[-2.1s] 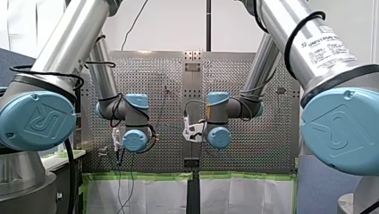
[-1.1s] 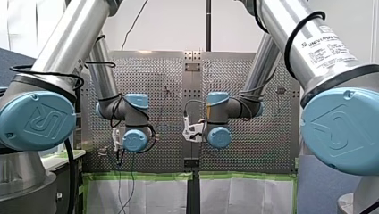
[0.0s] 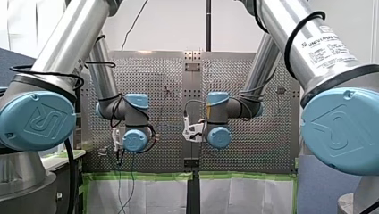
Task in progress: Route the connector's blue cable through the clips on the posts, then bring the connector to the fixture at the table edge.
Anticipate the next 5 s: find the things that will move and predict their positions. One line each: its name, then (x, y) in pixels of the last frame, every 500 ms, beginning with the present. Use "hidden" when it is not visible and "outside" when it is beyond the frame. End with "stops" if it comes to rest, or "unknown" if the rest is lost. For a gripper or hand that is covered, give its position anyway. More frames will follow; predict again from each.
robot's right gripper: (203, 126) (203, 126) (203, 126) (203, 126) (203, 126) (203, 126) (203, 126) (203, 125) (205, 132) (207, 152) (203, 144)

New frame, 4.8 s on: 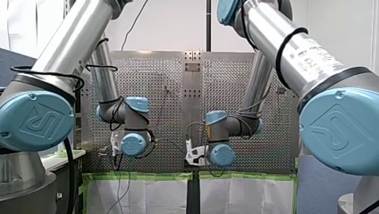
blue cable with connector: (131, 160) (136, 156) (139, 145) (142, 140) (143, 135) (141, 133) stops
robot's left gripper: (148, 136) (160, 127) (159, 110) (154, 103) (155, 100) (151, 95) (150, 89) (150, 92) (149, 90) (149, 88) (149, 92)
robot's right gripper: (207, 152) (203, 136) (203, 117) (204, 96) (208, 81) (211, 86) (210, 89) stops

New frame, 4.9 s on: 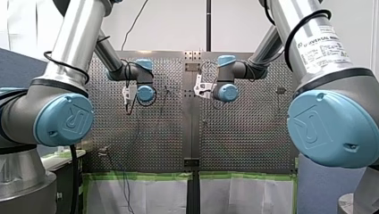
blue cable with connector: (139, 132) (139, 132) (139, 132) (139, 132) (139, 132) (139, 132) (141, 132) (145, 132) (150, 132) stops
robot's left gripper: (148, 91) (149, 91) (149, 91) (149, 90) (150, 91) (146, 95) (149, 92) (152, 91) (158, 91) (159, 87) (159, 87)

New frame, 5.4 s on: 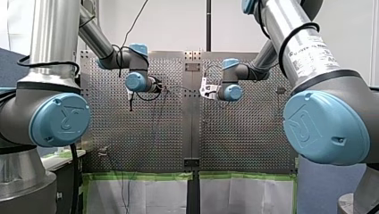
robot's left gripper: (159, 87) (165, 84) (176, 90) (185, 78) (177, 84) (172, 89) (172, 87) stops

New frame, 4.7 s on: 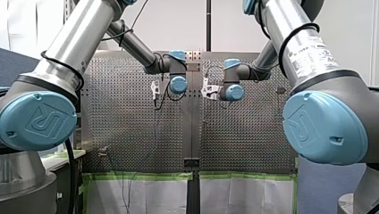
blue cable with connector: (155, 132) (154, 133) (153, 134) (152, 135) (149, 137) (146, 139) stops
robot's left gripper: (175, 88) (174, 88) (175, 94) (178, 102) (185, 110) (188, 117) (190, 118) (195, 125) stops
robot's right gripper: (212, 94) (212, 94) (216, 102) (218, 101) (219, 102) (220, 106) (221, 109) (222, 114) (227, 124) (229, 121) (232, 122)

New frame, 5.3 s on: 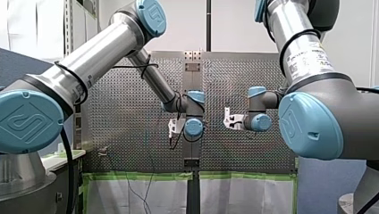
blue cable with connector: (147, 141) (147, 141) (148, 141) (149, 140) (149, 140) (151, 138) (153, 138) (156, 138) stops
robot's left gripper: (195, 126) (195, 125) (195, 124) (196, 127) (195, 122) stops

